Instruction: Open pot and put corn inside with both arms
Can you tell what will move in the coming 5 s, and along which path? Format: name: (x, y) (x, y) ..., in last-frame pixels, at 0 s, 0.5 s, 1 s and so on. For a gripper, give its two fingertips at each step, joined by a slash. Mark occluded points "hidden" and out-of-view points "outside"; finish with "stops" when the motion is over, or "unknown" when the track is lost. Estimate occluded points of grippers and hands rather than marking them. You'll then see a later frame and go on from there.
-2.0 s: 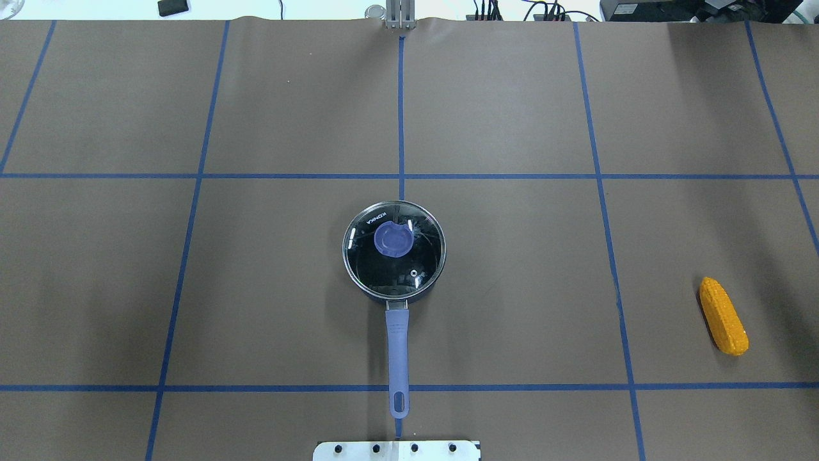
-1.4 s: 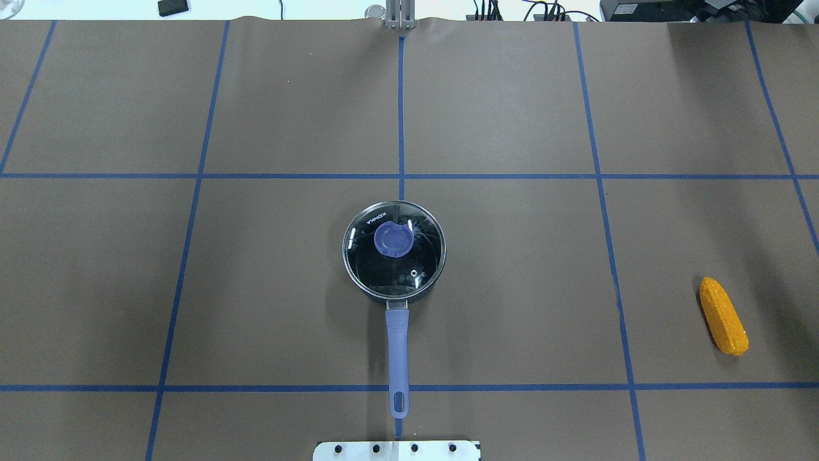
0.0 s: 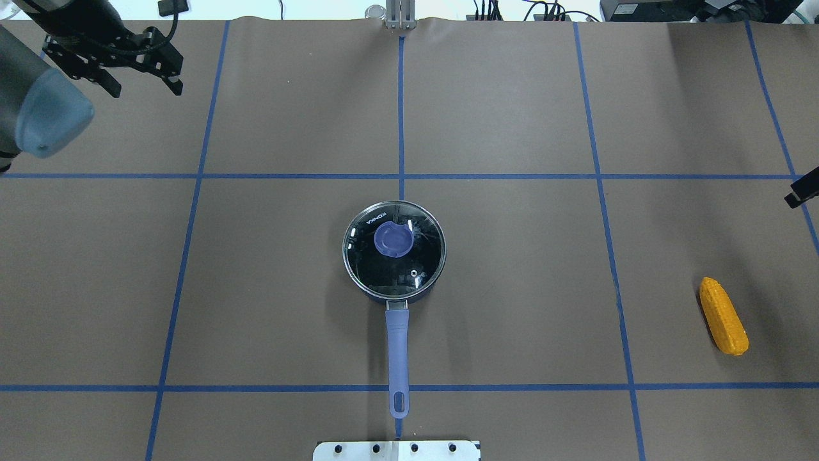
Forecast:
glass lid with blue knob: (394, 248) (394, 248) (394, 248) (394, 248) (394, 248) (394, 248) (394, 248) (394, 248) (395, 248) (396, 245) (388, 219)
robot's left gripper: (119, 92)/(176, 91) (205, 110)/(264, 107) (288, 152)/(348, 151) (339, 187)/(395, 187) (358, 212)/(413, 212) (363, 227)/(416, 228) (368, 237)/(420, 238) (371, 241)/(419, 241) (374, 242)/(417, 243) (378, 241)/(415, 241) (369, 208)/(408, 207)
robot's right gripper: (793, 202)/outside (755, 232)/(802, 219) (737, 249)/(785, 237) (730, 274)/(778, 263) (715, 292)/(762, 280) (712, 294)/(758, 282) (710, 293)/(756, 281) (710, 294)/(756, 281) (709, 294)/(755, 281) (708, 296)/(754, 283) (706, 303)/(751, 289)

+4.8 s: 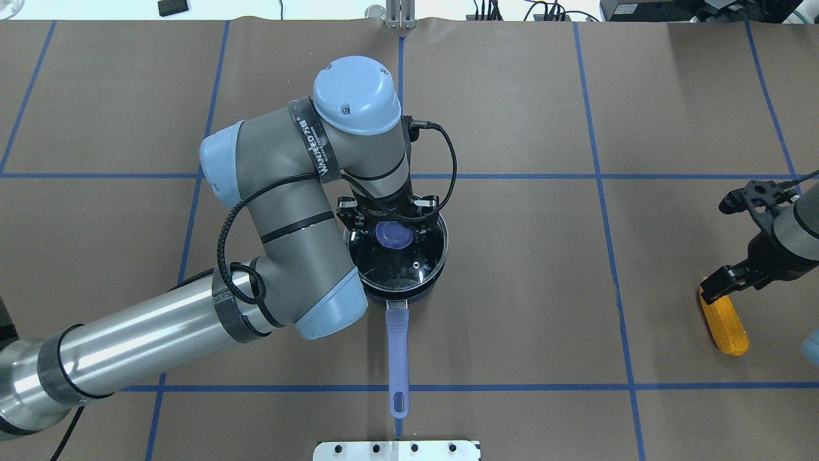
glass lid with blue knob: (397, 241) (361, 187) (318, 159) (274, 149) (226, 145) (205, 141) (201, 143) (192, 146) (163, 158) (134, 170) (119, 180)
yellow corn cob: (723, 316) (723, 316) (723, 316) (723, 316) (723, 316) (723, 316) (721, 316) (706, 312) (660, 289) (613, 267) (537, 255)
robot's left gripper: (375, 225)/(413, 225) (346, 179)/(385, 177) (290, 146)/(330, 146) (252, 139)/(292, 140) (197, 134)/(236, 139) (177, 130)/(215, 136) (174, 129)/(213, 136) (170, 133)/(208, 140) (149, 147)/(185, 156) (110, 157)/(145, 168) (79, 170)/(112, 181)
robot's right gripper: (706, 301)/(752, 287) (706, 307)/(751, 291) (698, 312)/(741, 298) (698, 314)/(741, 300) (698, 314)/(741, 301) (698, 321)/(739, 307) (702, 322)/(726, 313) (699, 319)/(715, 312) (662, 301)/(678, 294) (602, 272)/(618, 266) (524, 258)/(543, 254)

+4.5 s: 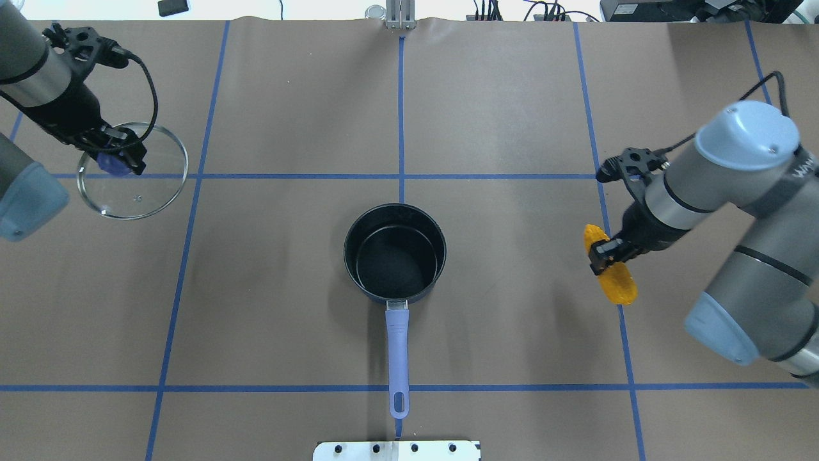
glass lid with blue knob: (132, 170) (118, 181) (112, 190) (122, 195) (132, 201) (141, 205) (143, 206) stops
yellow corn cob: (610, 265) (532, 255) (470, 248) (445, 250) (421, 253) (401, 256) (402, 259) (403, 259) stops
robot's left gripper: (107, 158)/(141, 169) (79, 170)/(111, 182) (87, 180)/(117, 190) (108, 186)/(136, 195) (117, 191)/(144, 201) (118, 193)/(146, 202) (114, 190)/(148, 202) (99, 170)/(139, 183) (4, 111)/(52, 123) outside outside
robot's right gripper: (597, 270)/(614, 264) (518, 258)/(538, 254) (444, 247)/(466, 246) (396, 240)/(419, 239) (389, 246)/(411, 245) (389, 256)/(410, 255) (386, 262)/(414, 260) (374, 245)/(428, 241) (440, 168)/(494, 170) (538, 115)/(593, 119) (675, 84)/(735, 72)

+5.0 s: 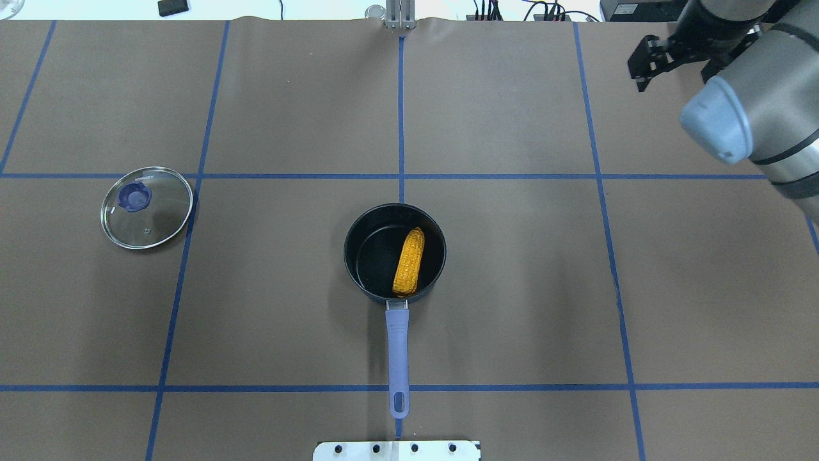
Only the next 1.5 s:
robot's right gripper: (664, 85)/(725, 74) (747, 103)/(805, 98) (792, 163)/outside outside

